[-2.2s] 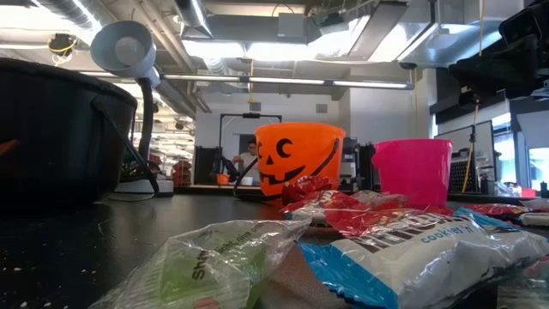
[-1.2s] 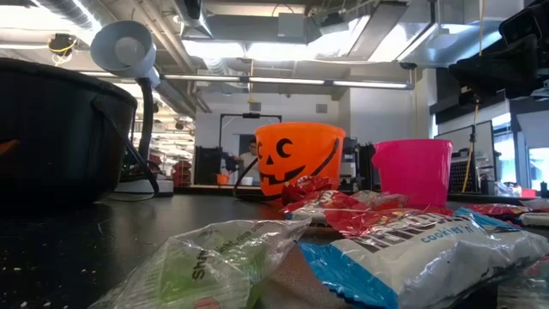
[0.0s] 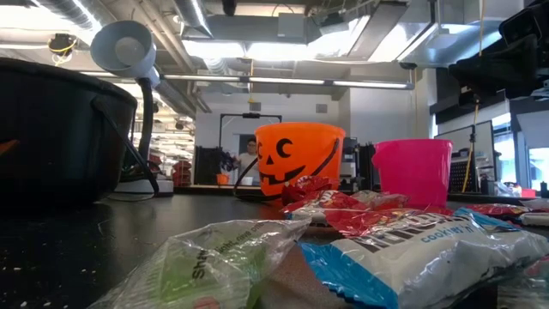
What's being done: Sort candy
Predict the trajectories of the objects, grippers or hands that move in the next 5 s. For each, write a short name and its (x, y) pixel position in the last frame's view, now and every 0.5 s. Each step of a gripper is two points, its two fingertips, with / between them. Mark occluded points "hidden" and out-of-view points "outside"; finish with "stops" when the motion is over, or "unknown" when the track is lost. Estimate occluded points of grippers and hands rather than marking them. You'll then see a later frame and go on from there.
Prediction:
left gripper: outside (294, 9)/(292, 12) (294, 9)/(292, 12) (289, 5)/(287, 8) (284, 3)/(281, 6) (285, 10)/(282, 13) (292, 22)/(288, 27) outside (306, 22)/(303, 27) (311, 20)/(308, 24) (317, 17)/(313, 21)

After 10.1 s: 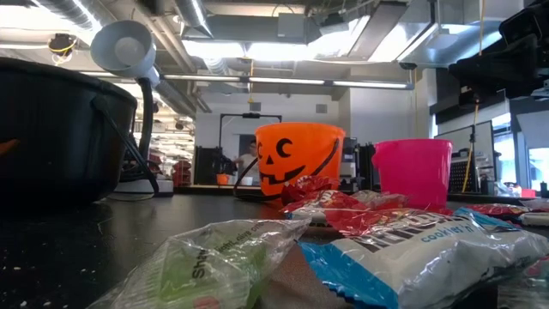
red candy packet: hidden hidden hidden hidden hidden hidden hidden (329, 3) (319, 39) hidden hidden

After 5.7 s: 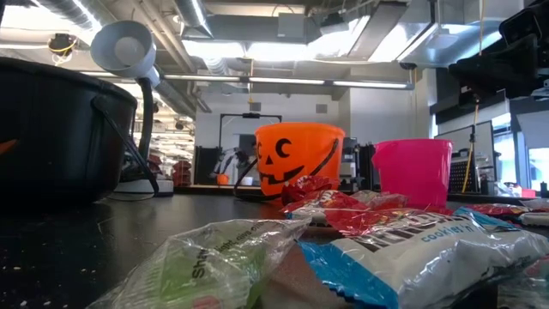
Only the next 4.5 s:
right gripper: (449, 67)/(449, 72) (453, 46)/(453, 51) (456, 37)/(456, 42) (451, 50)/(452, 55) (452, 78)/(453, 83) (445, 76)/(446, 81) (433, 56)/(435, 61) (472, 97)/(470, 100) (510, 137)/(506, 138) (541, 170)/(534, 169)

